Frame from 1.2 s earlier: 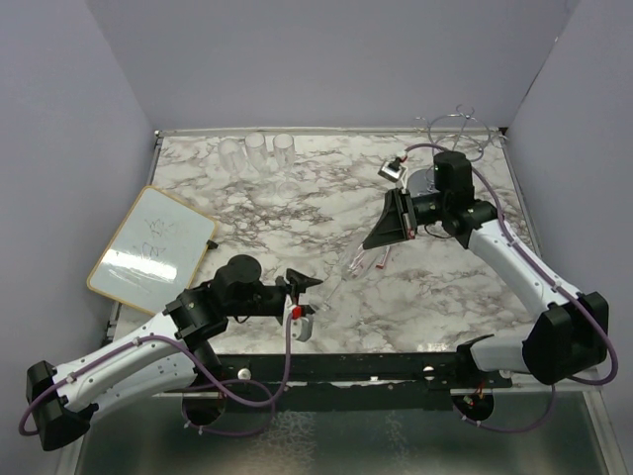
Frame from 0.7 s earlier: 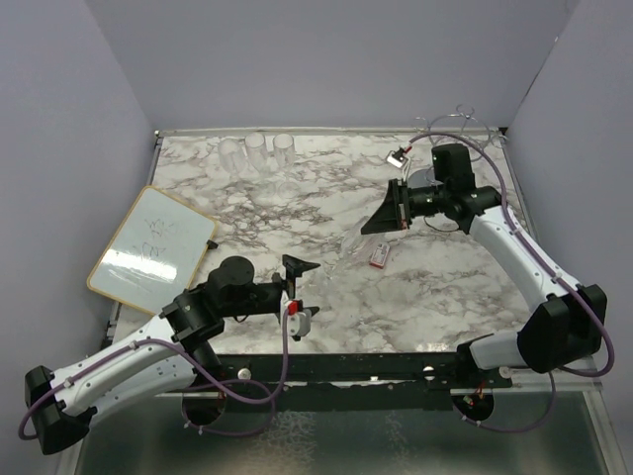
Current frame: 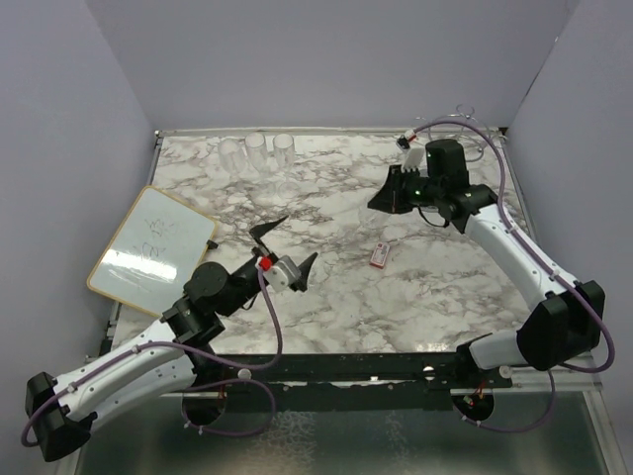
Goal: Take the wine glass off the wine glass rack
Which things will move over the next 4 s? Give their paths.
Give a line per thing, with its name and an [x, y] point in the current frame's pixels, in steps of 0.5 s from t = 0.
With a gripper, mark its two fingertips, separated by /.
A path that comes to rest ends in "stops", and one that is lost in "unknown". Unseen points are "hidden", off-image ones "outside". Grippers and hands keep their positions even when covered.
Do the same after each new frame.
clear wine glass: [374, 213] [348, 185] [328, 169] [317, 165] stops
robot's left gripper: [289, 216]/[316, 252] [236, 189]/[277, 199] [221, 195]/[264, 201] [221, 196]/[263, 202] [221, 197]/[263, 203] [221, 197]/[263, 203] [227, 200]/[267, 207] [225, 174]/[265, 175] [170, 123]/[220, 121]
robot's right gripper: [369, 204]/[371, 204] [345, 171]/[347, 170] [320, 150]/[322, 149] [308, 160]/[310, 159] [308, 164]/[311, 163] [301, 159]/[314, 153] [321, 147]/[349, 131] [413, 147]/[455, 137] [459, 154]/[505, 144]

